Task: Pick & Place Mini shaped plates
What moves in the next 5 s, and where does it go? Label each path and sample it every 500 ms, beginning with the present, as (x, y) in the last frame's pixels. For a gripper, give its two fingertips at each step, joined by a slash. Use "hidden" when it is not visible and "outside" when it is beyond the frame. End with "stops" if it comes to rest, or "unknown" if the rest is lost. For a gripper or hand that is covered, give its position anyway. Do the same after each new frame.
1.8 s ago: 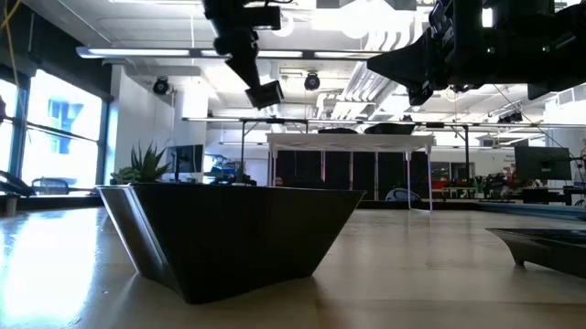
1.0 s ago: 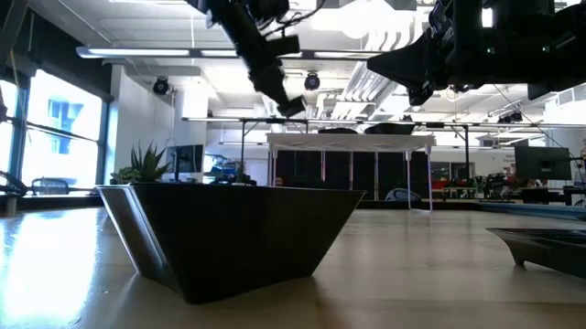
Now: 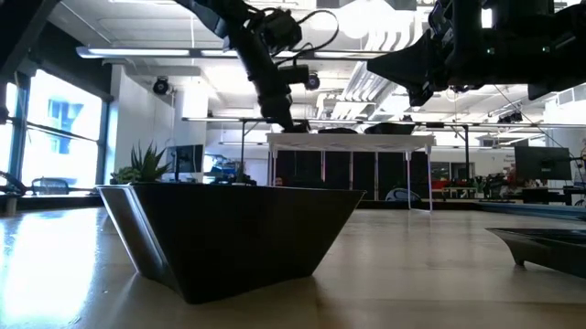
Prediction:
robot's left gripper: (291, 133)/(291, 133) (288, 130)/(289, 134) (286, 126)/(287, 130) (300, 103)/(301, 103) (281, 116)/(281, 116) (251, 104)/(251, 104) (229, 120)/(229, 120) (223, 131)/(223, 131) stops
robot's right gripper: (367, 64)/(367, 64) (367, 64)/(367, 65) (367, 65)/(367, 65) (367, 71)/(367, 72) (372, 112)/(372, 112) (370, 120)/(370, 120) (376, 107)/(376, 111) (379, 89)/(379, 101) outside outside outside

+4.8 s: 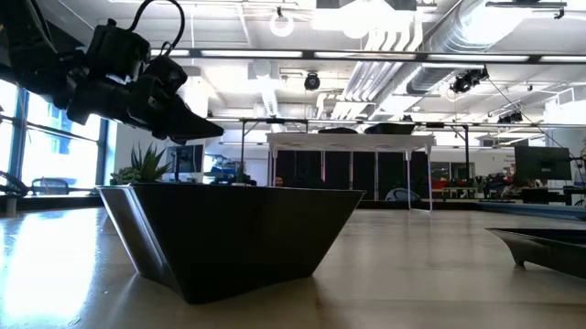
small black rounded plate: hidden hidden hidden hidden (368, 180) (371, 196) (371, 210) (365, 210) (363, 210) (360, 210) (346, 210)
robot's right gripper: outside outside outside (550, 126)/(550, 126) (352, 173)/(352, 174) (361, 206)/(362, 207) (385, 188)/(401, 195) (374, 167)/(378, 166) (373, 210)/(369, 205) (354, 207)/(354, 207) (324, 178)/(330, 180)

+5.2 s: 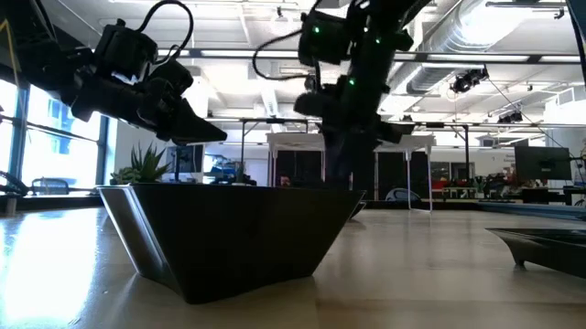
small black rounded plate: (338, 210) (338, 210) (337, 210) (334, 210) (331, 210) hidden (320, 175) hidden hidden (338, 214) (338, 214)
robot's right gripper: (331, 176)/(343, 178) (361, 193)/(371, 197) (357, 199)/(364, 203) (356, 199)/(362, 202) (347, 205)/(350, 207) (336, 159)/(336, 160) (348, 76)/(350, 78) (343, 65)/(344, 65) (344, 131)/(344, 131) (310, 173)/(310, 173) (332, 183)/(332, 183)

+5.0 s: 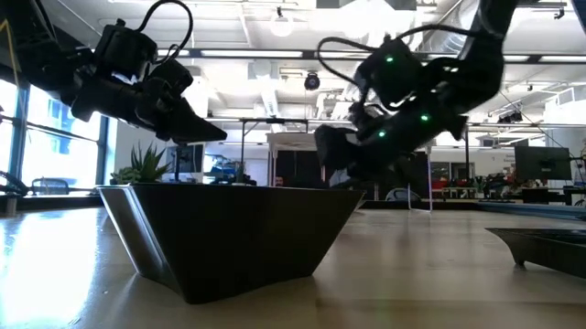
small black rounded plate: (338, 214) (338, 214) (337, 214) (339, 207) (366, 199) (369, 206) (361, 210) (358, 210) (358, 210) (341, 150) (334, 113)
robot's right gripper: (332, 183)/(332, 183) (333, 199)/(339, 194) (345, 205)/(348, 202) (343, 203)/(343, 202) (358, 172)/(358, 172) (346, 189)/(348, 189) (363, 166)/(377, 169) (381, 204)/(389, 207) (381, 205)/(382, 205) (361, 157)/(361, 157) (356, 88)/(356, 88)

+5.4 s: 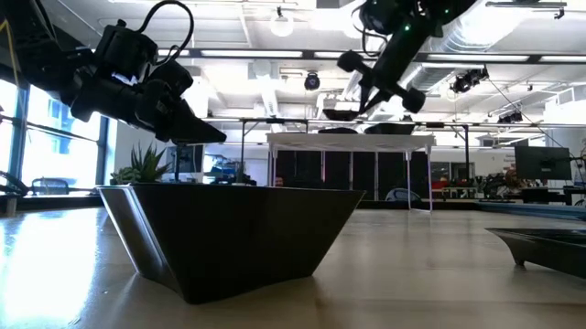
small black rounded plate: (341, 115) (341, 126) (341, 129) (341, 131) (341, 132) (341, 132) (341, 132) (341, 132) (341, 132) hidden hidden
robot's right gripper: (360, 113)/(360, 113) (359, 120)/(360, 121) (359, 120)/(361, 121) (350, 114)/(355, 117) (334, 97)/(334, 98) (371, 82)/(373, 86) (512, 146)/(497, 162) (541, 216)/(529, 222) (558, 249)/(550, 251) (456, 178)/(456, 179) (324, 167)/(325, 168)

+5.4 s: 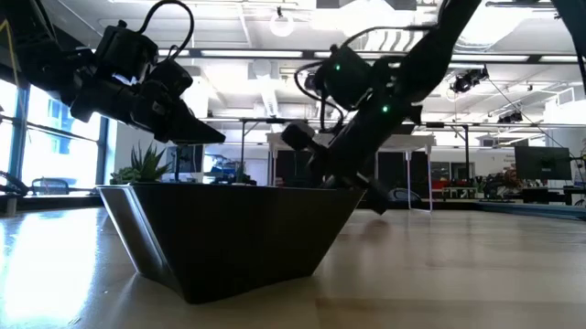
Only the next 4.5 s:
robot's left gripper: (225, 140)/(225, 140) (227, 142)/(227, 142) (249, 172)/(249, 172) (278, 184)/(278, 185) (278, 194)/(277, 197) (275, 212)/(274, 216) (275, 214)/(275, 214) (271, 173)/(271, 173) (280, 93)/(280, 93) (295, 115)/(295, 115)
robot's right gripper: (303, 201)/(304, 201) (296, 188)/(302, 193) (302, 158)/(302, 158) (331, 143)/(331, 143) (336, 136)/(336, 136) stops

